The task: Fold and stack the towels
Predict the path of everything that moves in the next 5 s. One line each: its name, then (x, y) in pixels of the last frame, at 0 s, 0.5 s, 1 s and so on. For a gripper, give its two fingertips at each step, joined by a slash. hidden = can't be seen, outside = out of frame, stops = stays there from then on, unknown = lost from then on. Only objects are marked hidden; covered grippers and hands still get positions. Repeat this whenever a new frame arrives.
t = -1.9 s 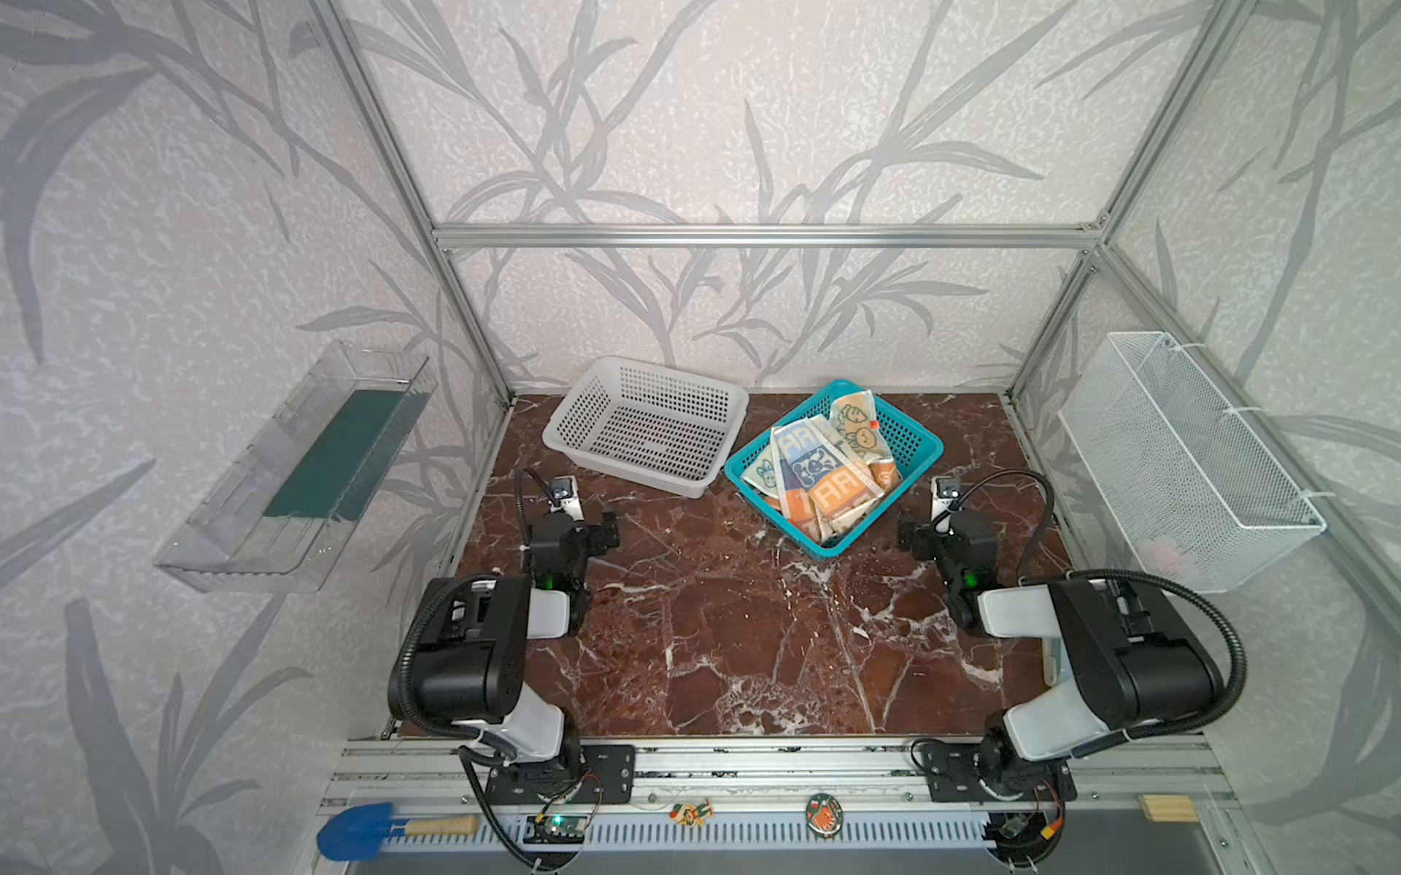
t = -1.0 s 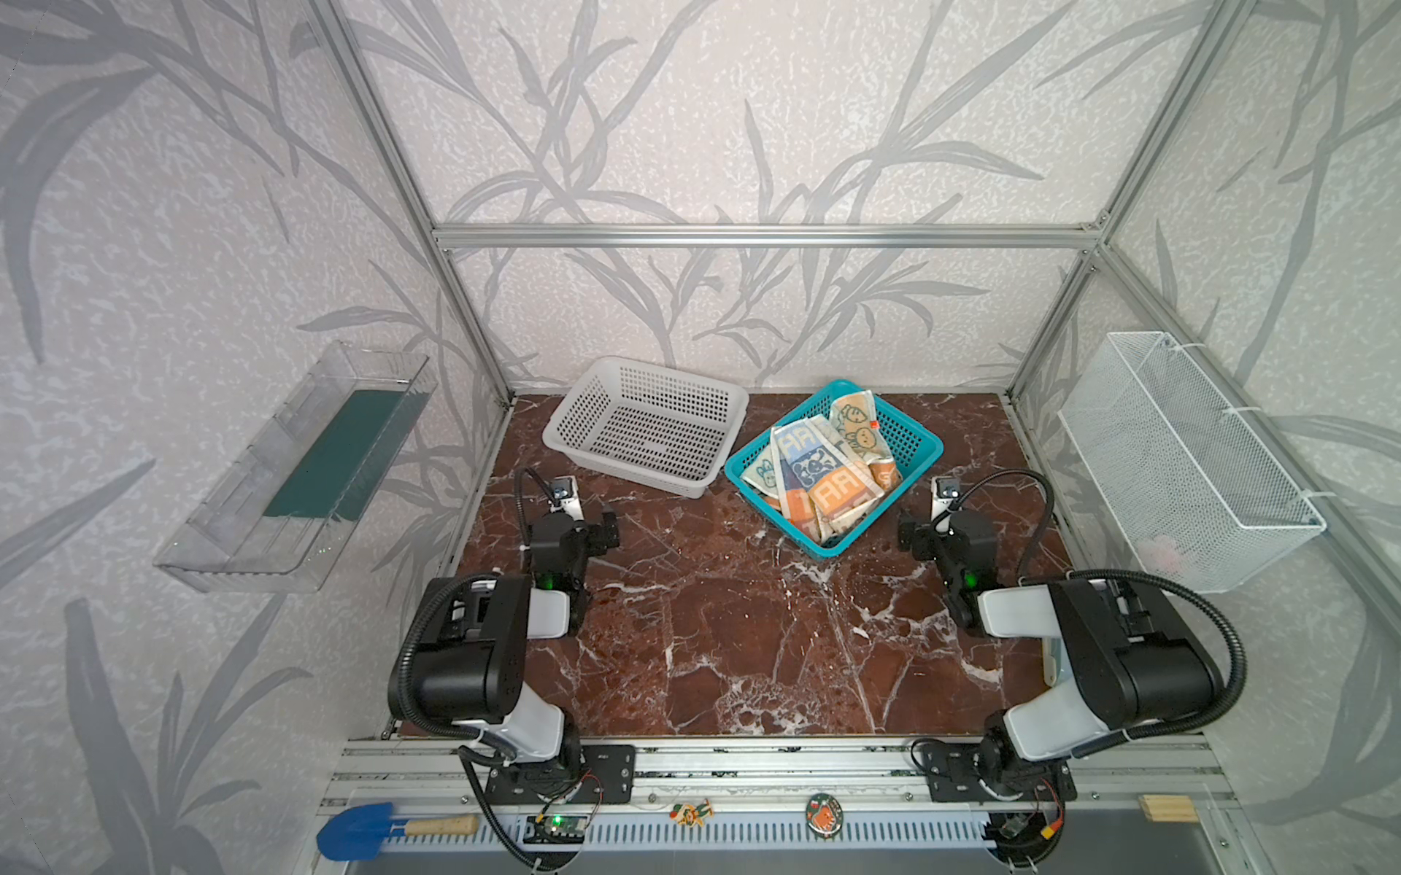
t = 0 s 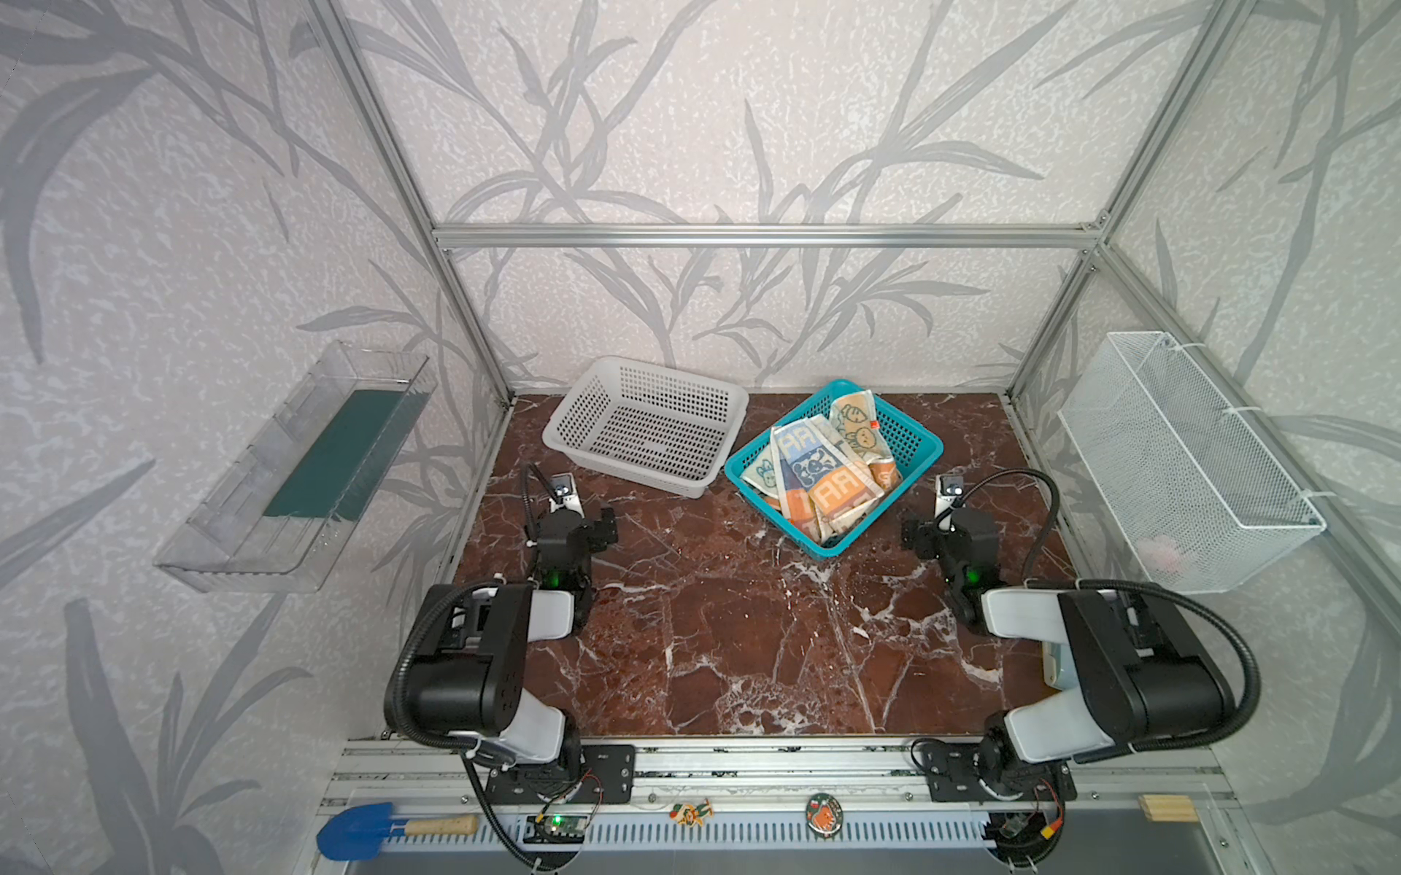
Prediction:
white plastic basket: (646, 424) (646, 424) (646, 424) (646, 424) (646, 424) (639, 424) (613, 439) (579, 444) (561, 438) stops
robot's left gripper: (549, 506)/(602, 498) (498, 519)/(554, 489) (540, 457)/(599, 437) (671, 401)/(724, 402) (714, 406)/(754, 410) (717, 425)/(745, 428) (707, 432)/(715, 433) (676, 427)/(683, 428) (658, 425)/(664, 426) (648, 418)/(653, 419) (634, 417)/(664, 423)
robot's right gripper: (910, 511)/(964, 510) (943, 492)/(1003, 502) (943, 473)/(1004, 487) (889, 474)/(947, 481) (871, 480)/(927, 482) (868, 477)/(923, 478) (864, 478)/(918, 480) (844, 486)/(897, 485) (816, 495)/(868, 490) stops

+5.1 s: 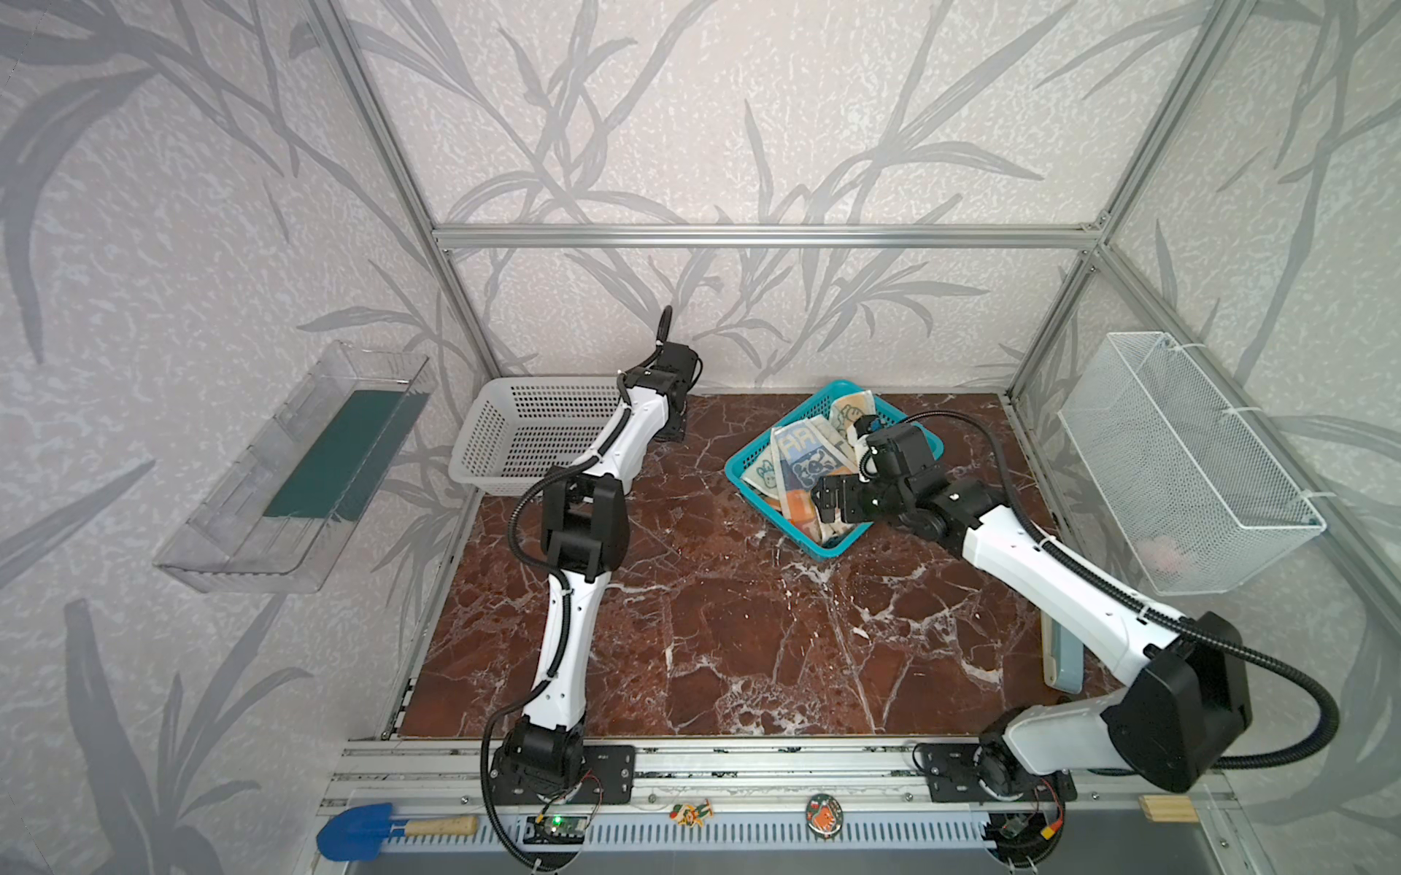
teal plastic basket: (834, 466) (834, 466) (834, 466) (834, 466) (834, 466) (834, 466) (834, 466) (836, 466) (840, 440) (892, 454) (970, 472)
striped RABBIT towel: (821, 477) (821, 477) (821, 477) (821, 477) (821, 477) (821, 477) (821, 477) (824, 477) (842, 454) (900, 472) (981, 490)
cream and green patterned towel: (827, 446) (827, 446) (827, 446) (827, 446) (827, 446) (827, 446) (827, 446) (826, 446) (814, 427) (865, 443) (946, 459)
orange patterned towel: (871, 468) (871, 468) (871, 468) (871, 468) (871, 468) (871, 468) (871, 468) (873, 468) (868, 442) (920, 456) (1000, 477)
robot's left gripper: (629, 416)/(670, 424) (644, 396)/(694, 403) (633, 490)/(688, 487) (634, 512)/(688, 506) (643, 509)/(695, 504) (647, 510)/(698, 505) (647, 508)/(698, 501) (644, 508)/(693, 499) (644, 511)/(693, 501) (650, 517)/(699, 508) (713, 503)/(765, 507)
robot's right gripper: (813, 494)/(865, 490) (809, 469)/(864, 468) (766, 440)/(819, 443) (734, 442)/(782, 447) (741, 447)/(775, 452) (747, 449)/(774, 451) (742, 447)/(770, 454) (738, 449)/(764, 459) (758, 465)/(773, 466) (822, 497)/(830, 496) (903, 507)/(911, 507)

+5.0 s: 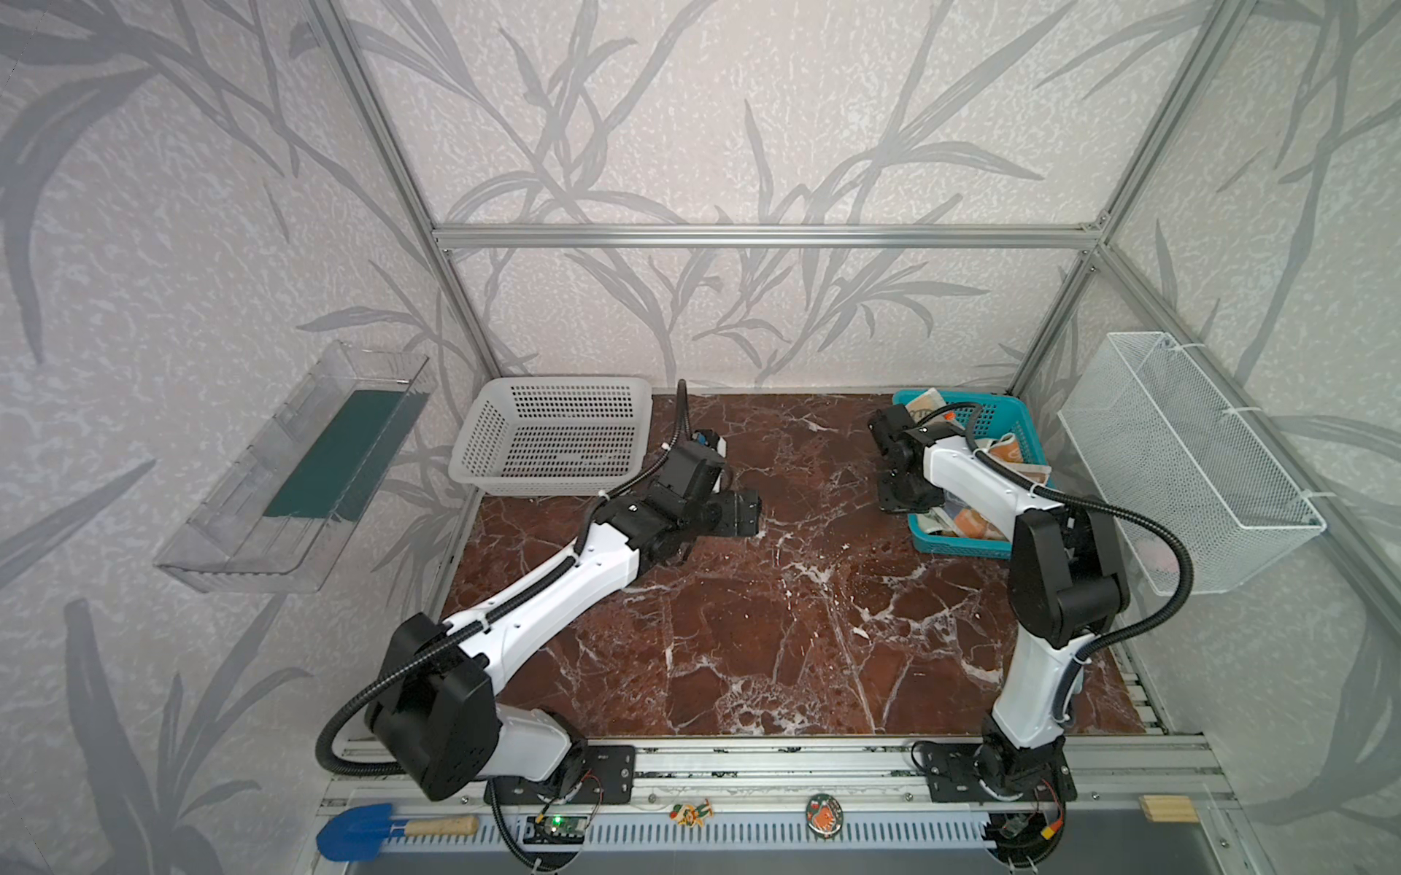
striped RABBIT towel: (981, 490) (985, 483) (984, 484) (982, 485) (981, 486) (981, 485) (981, 484) (978, 472) (865, 451) (792, 471) (775, 486)
robot's left gripper: (713, 503)/(765, 507) (758, 491)/(811, 501) (759, 495)/(814, 508) (776, 476)/(831, 493) (790, 467)/(844, 486) (789, 470)/(843, 490) (787, 472)/(841, 492) (775, 463)/(830, 483) (717, 454)/(779, 463) (668, 460)/(732, 462) (668, 482)/(729, 483)
robot's right gripper: (903, 507)/(911, 507) (915, 503)/(923, 501) (899, 482)/(954, 478) (916, 470)/(973, 476) (928, 467)/(974, 479) (923, 466)/(956, 475) (934, 472)/(942, 475) (939, 439)/(941, 439) (846, 352)/(848, 351) (790, 385)/(792, 385) (814, 421)/(835, 422)

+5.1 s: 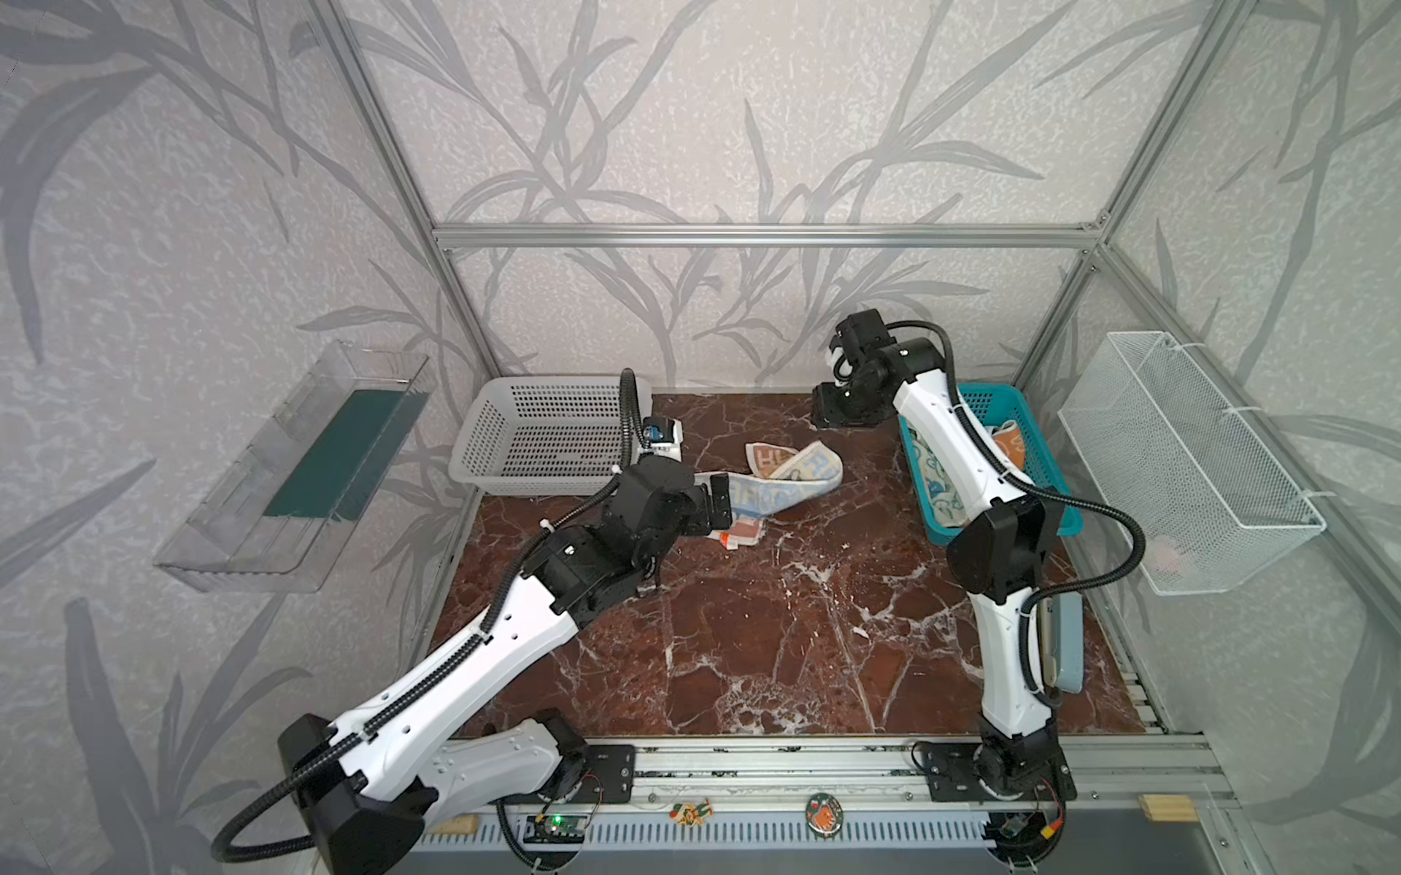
striped RABBIT towel: (773, 488) (764, 494) (759, 498) (754, 499) (750, 499) (753, 518) (765, 527) (769, 532) (768, 532) (769, 512) (770, 475)
robot's left gripper: (668, 483)/(729, 484) (649, 498)/(705, 489) (650, 514)/(704, 505) (649, 521)/(703, 511) (645, 525)/(698, 515) (652, 540)/(706, 531) (680, 562)/(724, 558) (689, 573)/(726, 572) (697, 569)/(723, 568) (703, 566)/(709, 565) (704, 517)/(704, 517)
robot's right gripper: (808, 420)/(840, 421) (761, 530)/(799, 521) (740, 548)/(768, 543) (738, 544)/(760, 539) (746, 547)/(754, 544) (781, 556)/(783, 555) (816, 560)/(818, 559) (811, 560)/(813, 559) (811, 561)/(813, 560) (811, 561)/(813, 560) (814, 515)/(816, 514)

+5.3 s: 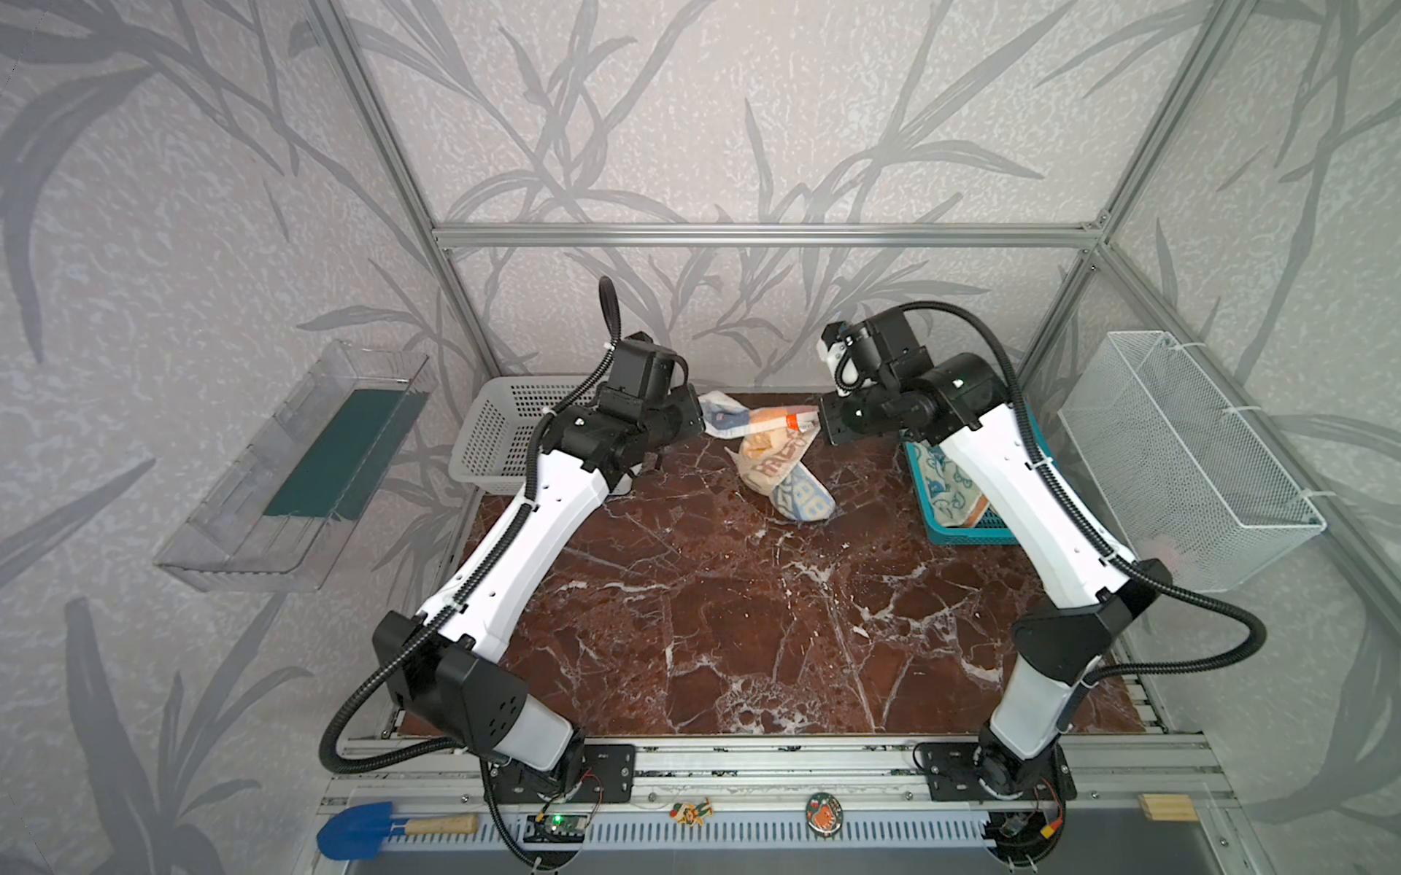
striped RABBIT towel: (771, 451) (766, 472) (762, 493) (767, 512) (775, 522) (773, 532) (776, 545) stops
robot's left gripper: (693, 412)/(693, 412) (662, 358)/(662, 358) (621, 402)/(621, 401) (678, 399)/(678, 399) (705, 414)/(705, 414) (701, 467)/(701, 467) (709, 523)/(709, 523) (712, 556)/(712, 556) (711, 580)/(711, 580) (709, 557)/(709, 557) (707, 581)/(707, 581)
robot's right gripper: (826, 419)/(828, 418) (846, 379)/(848, 378) (880, 397)/(882, 396) (865, 384)/(868, 383) (838, 419)/(840, 418) (834, 478)/(836, 478) (848, 529)/(850, 529) (854, 555)/(856, 555) (847, 589)/(850, 589) (839, 564)/(841, 564) (844, 588)/(847, 588)

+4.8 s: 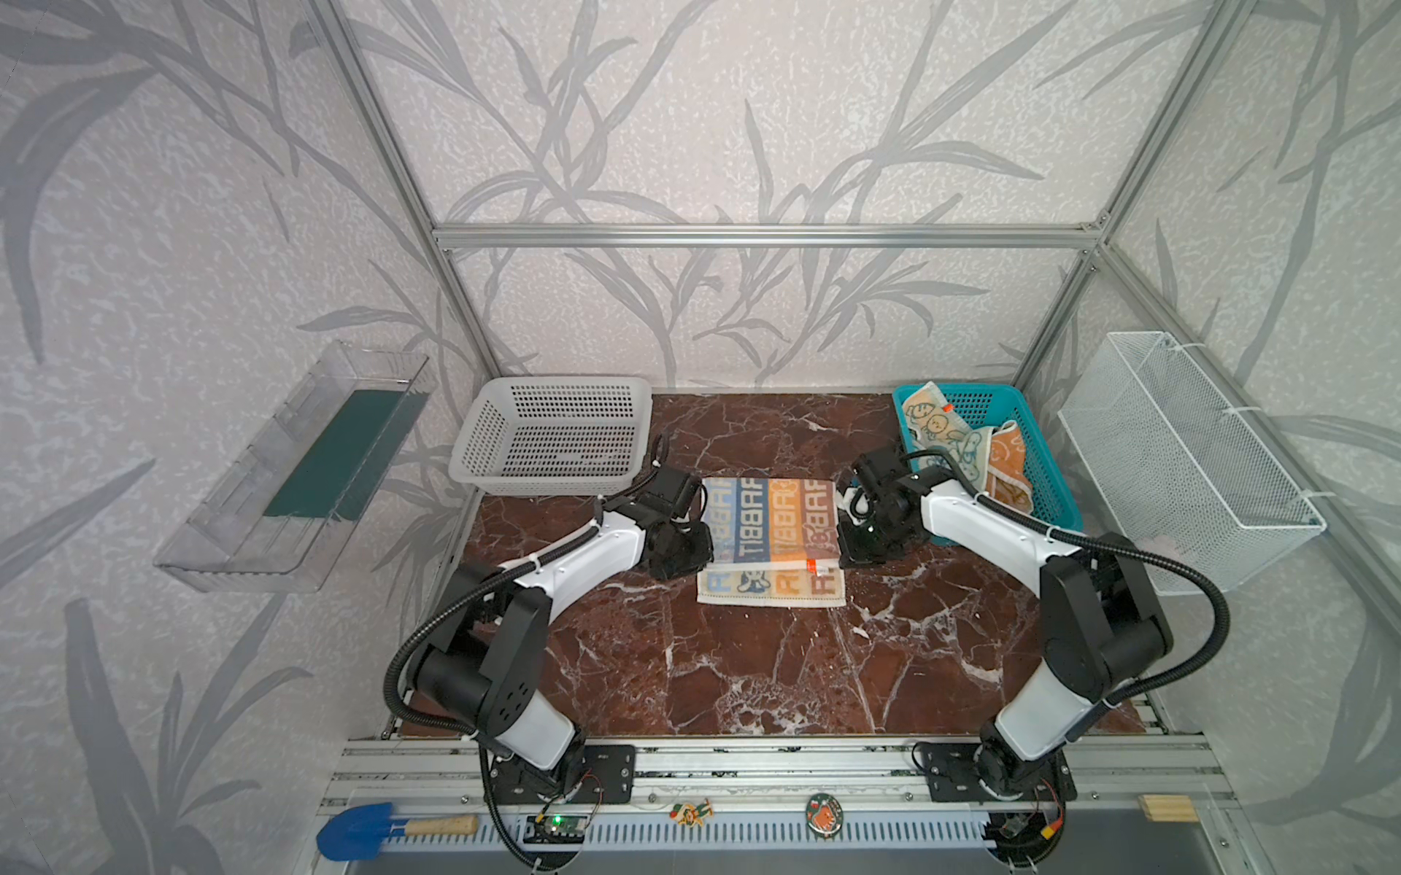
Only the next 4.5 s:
robot's left gripper: (707, 561)/(707, 561) (707, 592)/(707, 592) (697, 524)/(697, 524) (690, 567)/(690, 567) (692, 576)/(692, 576) (671, 579)/(704, 568) (694, 518)/(735, 496) (706, 556)/(746, 534) (720, 567)/(763, 548) (725, 480)/(768, 463)
robot's right gripper: (844, 566)/(846, 566) (840, 600)/(842, 600) (821, 540)/(823, 540) (829, 578)/(831, 578) (824, 591)/(826, 591) (818, 593)/(840, 592) (777, 547)/(821, 553) (772, 577)/(814, 587) (804, 561)/(849, 567) (808, 480)/(847, 482)

